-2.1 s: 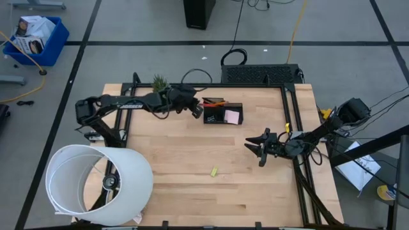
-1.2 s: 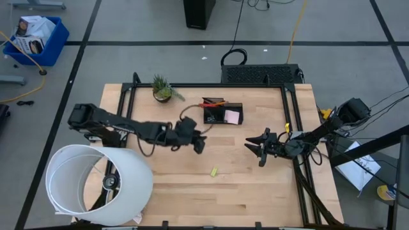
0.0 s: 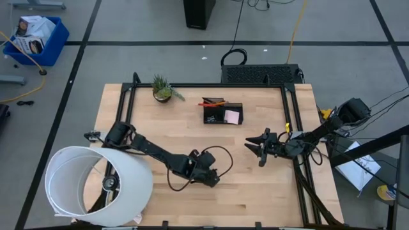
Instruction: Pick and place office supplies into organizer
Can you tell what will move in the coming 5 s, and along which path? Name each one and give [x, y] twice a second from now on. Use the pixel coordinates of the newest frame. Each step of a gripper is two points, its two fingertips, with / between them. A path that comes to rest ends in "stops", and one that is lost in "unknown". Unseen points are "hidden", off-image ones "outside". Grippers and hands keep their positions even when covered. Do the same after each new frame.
lamp with white shade: [99, 187] [98, 191] [98, 192] [98, 191] [98, 191] [97, 192] [96, 195] [94, 198] [94, 199] [94, 199] [96, 195]
robot's left gripper: [210, 161]/[217, 169] [212, 165]/[218, 172] [211, 167]/[216, 172] [212, 168]/[216, 172] [211, 168]/[214, 172] [212, 169]/[213, 170] [215, 171]/[219, 177] [212, 170]/[217, 175] [207, 168]/[212, 174] [207, 168]/[211, 172] [208, 165]/[209, 166]

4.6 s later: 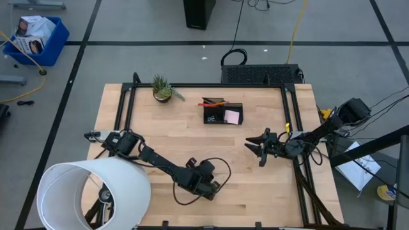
lamp with white shade: [94, 199] [96, 194] [98, 189] [98, 189] [98, 190] [98, 190] [98, 190] [98, 189] [98, 191] stops
robot's left gripper: [207, 168]/[210, 171] [208, 162]/[209, 164] [212, 154]/[212, 154] [202, 160]/[208, 166] [198, 155]/[205, 162] [201, 157]/[207, 163] [203, 160]/[206, 163] [204, 159]/[205, 160] [206, 160]/[209, 163] [209, 157]/[214, 163] [209, 157]/[212, 160]

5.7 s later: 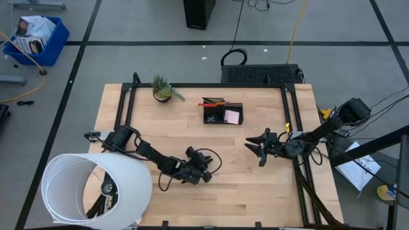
yellow eraser: hidden hidden hidden hidden hidden [208, 157] [209, 156] [209, 156] [209, 156] [209, 151] [210, 140]
robot's left gripper: [210, 156]/[211, 158] [211, 156]/[212, 157] [213, 155]/[213, 156] [212, 153]/[217, 161] [209, 151]/[213, 160] [209, 152]/[214, 160] [210, 155]/[212, 158] [210, 156]/[211, 158] [211, 156]/[212, 158] [212, 149]/[213, 151] [212, 138]/[213, 140]

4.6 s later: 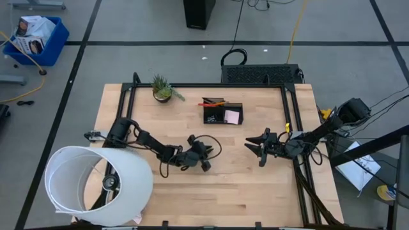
yellow eraser: [210, 149] [210, 135] [210, 126] hidden hidden hidden hidden [212, 119] stops
robot's left gripper: [212, 147]/[213, 149] [212, 134]/[213, 136] [213, 119]/[214, 121] [215, 114]/[216, 116] [217, 112]/[218, 114] [217, 110]/[219, 115] [218, 116]/[220, 122] [208, 125]/[209, 131] [187, 128]/[187, 134] [174, 130]/[175, 137] [171, 130]/[171, 136]
robot's right gripper: [245, 144]/[246, 139] [245, 144]/[246, 139] [245, 144]/[246, 139] [245, 144]/[246, 139] [245, 144]/[246, 139] [245, 144]/[246, 139] [245, 144]/[246, 139] [245, 144]/[246, 139] [245, 144]/[246, 139] [245, 144]/[246, 139] [254, 144]/[255, 138]

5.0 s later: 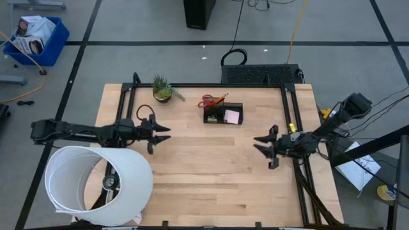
robot's left gripper: [171, 130]/[171, 136] [169, 127]/[168, 133] [168, 127]/[167, 134] [168, 126]/[167, 132] [166, 117]/[168, 123] [165, 121]/[165, 126] [162, 122]/[162, 128] [163, 130]/[163, 136] stops
robot's right gripper: [253, 145]/[254, 139] [261, 142]/[261, 136] [261, 140]/[261, 134] [256, 142]/[256, 137] [254, 138]/[254, 133] stops

